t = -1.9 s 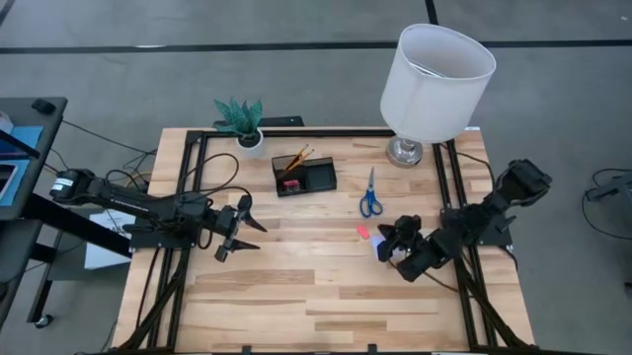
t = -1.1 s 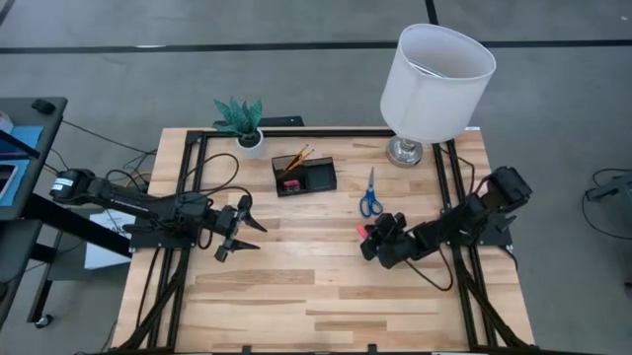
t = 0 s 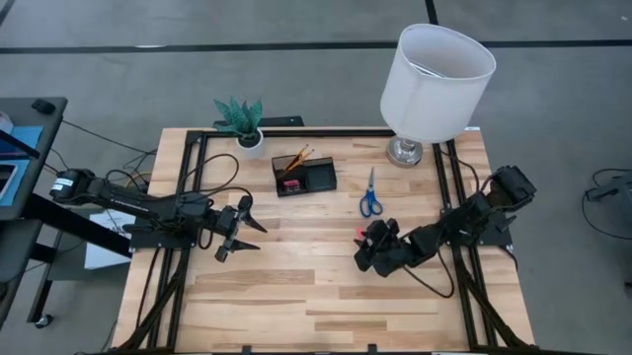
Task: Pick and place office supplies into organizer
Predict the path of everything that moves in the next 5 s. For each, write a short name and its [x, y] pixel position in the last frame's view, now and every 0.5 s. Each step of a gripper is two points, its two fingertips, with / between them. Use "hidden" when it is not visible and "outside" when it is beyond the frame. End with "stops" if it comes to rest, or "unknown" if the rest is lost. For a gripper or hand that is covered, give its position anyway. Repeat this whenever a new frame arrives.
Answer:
robot's right gripper: [354, 240]/[360, 234] [356, 242]/[367, 233] [349, 238]/[361, 230] [351, 240]/[364, 232] [354, 240]/[367, 231] [357, 237]/[365, 232] [360, 237]/[362, 236] [359, 238]/[360, 237] [356, 236]/[357, 235] [353, 227]/[354, 227] [350, 234]/[363, 229]

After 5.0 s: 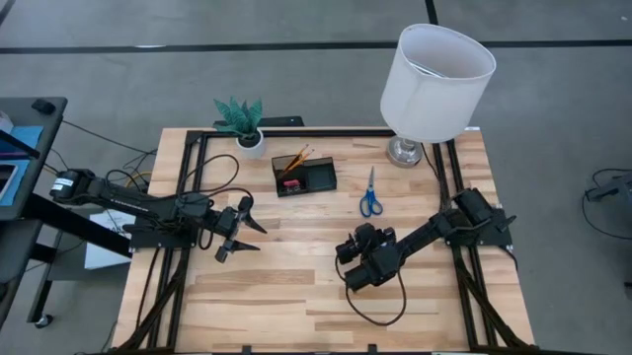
robot's right gripper: [350, 234]/[363, 229] [349, 234]/[362, 230] [351, 241]/[364, 237] [351, 248]/[363, 245] [353, 251]/[366, 247] [358, 249]/[364, 247] [360, 248]/[363, 247] [360, 248]/[363, 247] [361, 247]/[364, 246] [355, 241]/[358, 240] [342, 225]/[344, 223]

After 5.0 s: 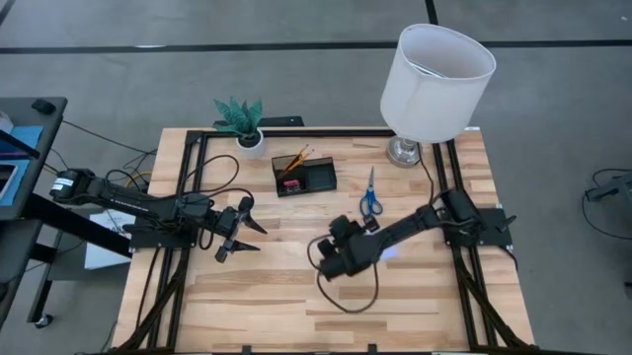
robot's right gripper: [342, 225]/[344, 223] [320, 206]/[323, 204] [304, 195]/[305, 193] [294, 191]/[295, 188] [293, 183]/[293, 180] [290, 184]/[290, 180] [290, 180]/[290, 177] [290, 181]/[290, 177] [290, 182]/[290, 173] [317, 200]/[316, 191] [362, 220]/[365, 211]

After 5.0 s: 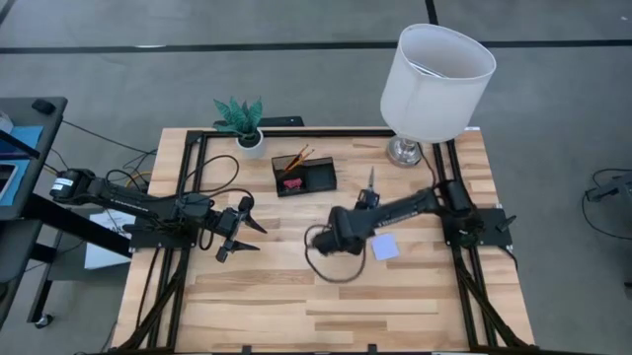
robot's right gripper: [362, 220]/[365, 211] [368, 227]/[373, 220] [372, 235]/[375, 229] [367, 224]/[369, 218] [364, 231]/[366, 225] [363, 236]/[368, 230] [364, 232]/[368, 226] [362, 227]/[366, 220] [361, 225]/[364, 218] [363, 221]/[366, 215] [364, 217]/[367, 211]

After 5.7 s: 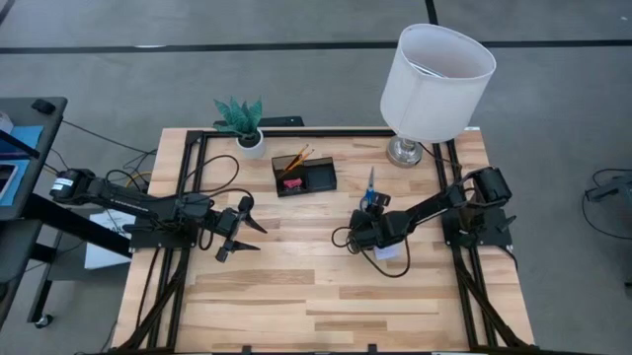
blue-handled scissors: [370, 196] [368, 194] [361, 207] [337, 230] [332, 237] [332, 239] [332, 239] [332, 238] [336, 239] [345, 246] [345, 241]
robot's right gripper: [366, 218]/[368, 212] [367, 217]/[368, 216] [364, 216]/[365, 216] [358, 219]/[358, 219] [343, 220]/[343, 219] [341, 224]/[348, 216] [342, 219]/[348, 212] [343, 223]/[349, 216] [345, 225]/[352, 218] [346, 222]/[347, 221] [344, 215]/[345, 214]

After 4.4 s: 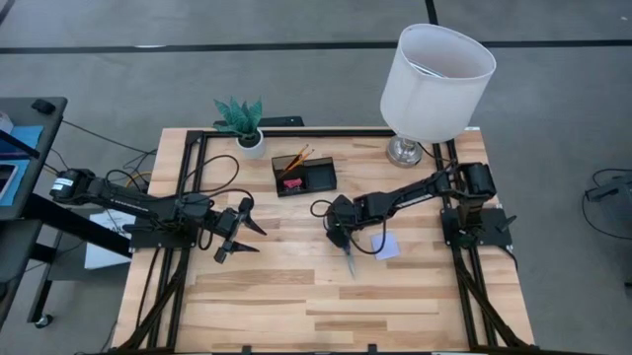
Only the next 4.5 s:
blue-handled scissors: [345, 247] [345, 242] [339, 229] [323, 201] [310, 173] [297, 144] [292, 135] [293, 137] [298, 146] [304, 154]
robot's right gripper: [346, 223]/[347, 222] [345, 216]/[345, 215] [339, 206]/[340, 206] [323, 163]/[323, 162] [311, 116]/[311, 116] [299, 114]/[299, 114] [299, 112]/[299, 111] [297, 120]/[299, 119] [289, 129]/[300, 123] [296, 134]/[308, 127]

